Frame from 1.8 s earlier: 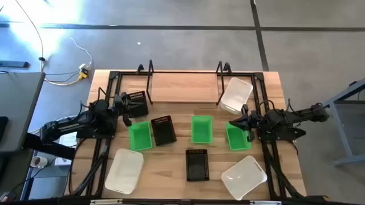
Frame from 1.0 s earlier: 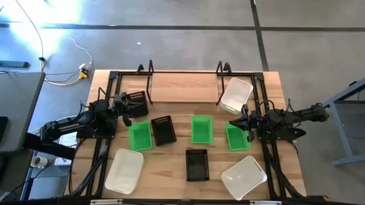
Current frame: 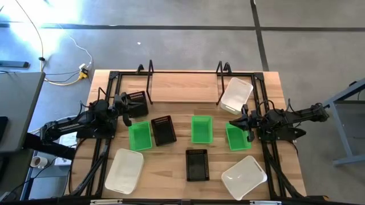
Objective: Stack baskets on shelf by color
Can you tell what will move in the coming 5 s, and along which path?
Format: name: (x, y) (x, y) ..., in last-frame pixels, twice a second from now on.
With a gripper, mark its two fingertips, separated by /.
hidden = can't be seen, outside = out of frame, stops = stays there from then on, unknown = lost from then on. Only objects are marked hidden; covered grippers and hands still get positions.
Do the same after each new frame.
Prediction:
robot's right gripper: (229, 123)/(229, 123) (229, 123)/(229, 123) (229, 123)/(229, 123) (230, 121)/(230, 121) (236, 107)/(236, 107) (230, 103)/(230, 103) (210, 123)/(210, 123) (204, 132)/(204, 132) (202, 140)/(203, 136) (203, 145)/(203, 141) (204, 143)/(204, 141)

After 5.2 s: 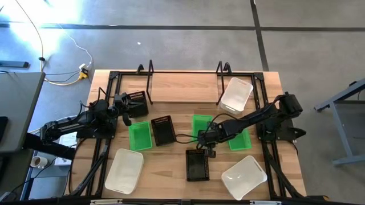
green plastic basket: (202, 128) (201, 126) (202, 105) (205, 87) stops
robot's left gripper: (144, 105)/(144, 105) (144, 105)/(144, 105) (144, 105)/(144, 105) (144, 105)/(144, 105) (144, 105)/(144, 105) (144, 105)/(144, 105) (144, 105)/(144, 105) (144, 105)/(144, 105) (144, 104)/(144, 106) (142, 103)/(142, 105) (136, 98)/(136, 101)
robot's right gripper: (204, 143)/(204, 143) (203, 139)/(203, 139) (204, 117)/(204, 117) (208, 100)/(208, 100) (209, 100)/(209, 100) (207, 100)/(207, 100) (207, 99)/(207, 99) (207, 99)/(207, 98) (207, 99)/(207, 96) (207, 98)/(208, 95) (203, 106)/(204, 103)

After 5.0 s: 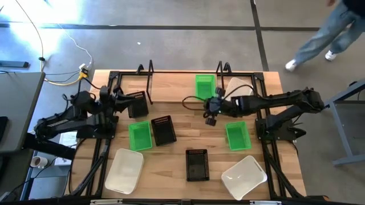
black plastic basket: (164, 130) (164, 130) (164, 130) (164, 130) (164, 130) (164, 130) (164, 131) (167, 131) (167, 118) (165, 100) (163, 88)
robot's left gripper: (136, 98)/(136, 101) (146, 98)/(146, 101) (156, 119)/(156, 122) (161, 134)/(160, 137) (164, 138)/(164, 143) (164, 142)/(165, 148) (165, 143)/(165, 147) (166, 143)/(166, 143) (164, 124)/(164, 124) (162, 103)/(162, 103) (163, 100)/(163, 100)
robot's right gripper: (203, 106)/(204, 103) (203, 111)/(204, 108) (203, 111)/(205, 108) (203, 111)/(205, 109) (204, 112)/(205, 109) (205, 112)/(206, 109) (205, 114)/(206, 111) (204, 119)/(205, 116) (202, 125)/(203, 122) (199, 118)/(200, 115) (198, 100)/(200, 97)

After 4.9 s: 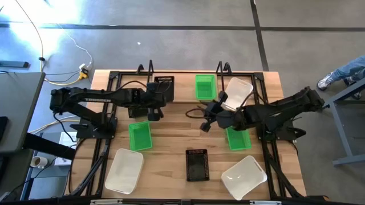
robot's left gripper: (163, 101)/(163, 101) (162, 98)/(162, 98) (161, 98)/(161, 98) (161, 96)/(161, 98) (160, 96)/(160, 100) (160, 100)/(161, 104) (157, 110)/(157, 114) stops
robot's right gripper: (197, 105)/(199, 102) (204, 89)/(206, 86) (205, 85)/(207, 82) (204, 86)/(206, 83) (203, 88)/(205, 85) (200, 100)/(202, 97) (205, 137)/(209, 133) (216, 167)/(221, 164) (222, 185)/(228, 182) stops

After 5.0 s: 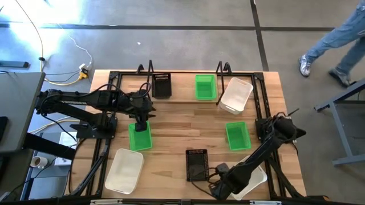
white plastic basket: (244, 178) (243, 182) (244, 179) (232, 159) (209, 126) (193, 98) (189, 90) (186, 82) stops
robot's left gripper: (156, 111)/(156, 116) (156, 111)/(156, 116) (156, 111)/(156, 116) (156, 111)/(156, 116) (155, 106)/(156, 111) (153, 101)/(154, 106) (152, 99)/(154, 103) stops
robot's right gripper: (222, 188)/(229, 185) (224, 189)/(224, 188) (225, 187)/(225, 187) (214, 172)/(214, 172) (196, 144)/(196, 144) (187, 115)/(187, 115) (183, 93)/(183, 93) (182, 95)/(182, 95) (184, 99)/(184, 99) stops

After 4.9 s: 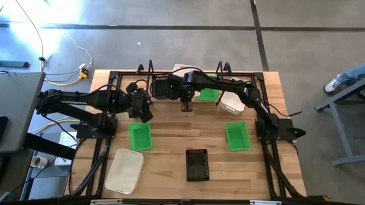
robot's left gripper: (151, 98)/(153, 102) (151, 98)/(154, 102) (151, 98)/(154, 102) (151, 98)/(154, 102) (151, 98)/(153, 102) (151, 98)/(153, 102) (151, 98)/(153, 103) (151, 99)/(154, 103) (144, 108)/(146, 112) (130, 116)/(133, 119) (126, 127)/(130, 129)
robot's right gripper: (183, 99)/(183, 99) (184, 100)/(184, 100) (184, 98)/(184, 98) (184, 98)/(184, 95) (183, 100)/(183, 99) (182, 97)/(182, 97) (183, 99)/(183, 97) (185, 98)/(186, 94) (183, 99)/(185, 95) (181, 112)/(183, 108) (183, 116)/(185, 112)

